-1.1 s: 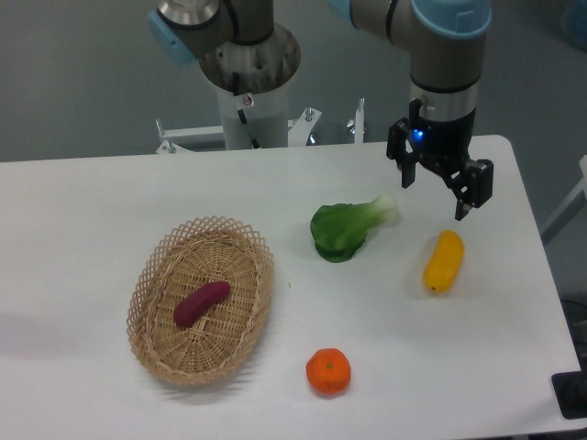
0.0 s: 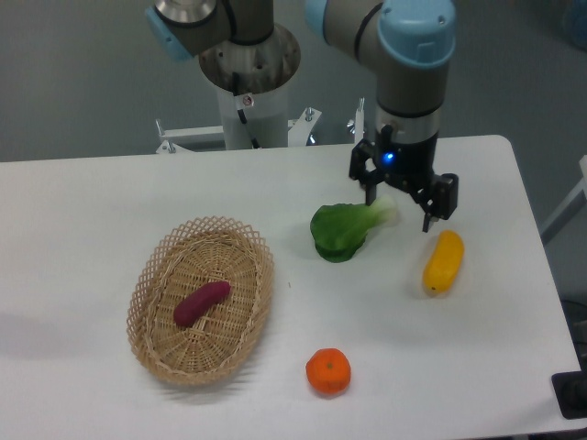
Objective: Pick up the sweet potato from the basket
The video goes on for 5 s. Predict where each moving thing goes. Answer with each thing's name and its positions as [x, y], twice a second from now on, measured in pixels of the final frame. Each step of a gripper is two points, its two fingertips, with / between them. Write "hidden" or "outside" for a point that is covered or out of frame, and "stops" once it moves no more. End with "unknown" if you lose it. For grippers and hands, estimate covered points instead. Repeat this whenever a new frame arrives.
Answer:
purple sweet potato: [202, 303] [202, 303] [202, 303] [202, 303] [202, 303] [202, 304] [206, 307] [215, 313] [292, 301] [393, 265] [416, 257]
gripper: [426, 225]/[372, 201] [360, 245]/[305, 226] [261, 281]/[214, 259] [235, 294]/[200, 262] [222, 308]/[191, 274] [214, 312]/[193, 289] [212, 304]/[206, 298] [217, 308]/[211, 302] [313, 305]/[304, 298] [417, 256]/[407, 250] [440, 248]/[430, 242]

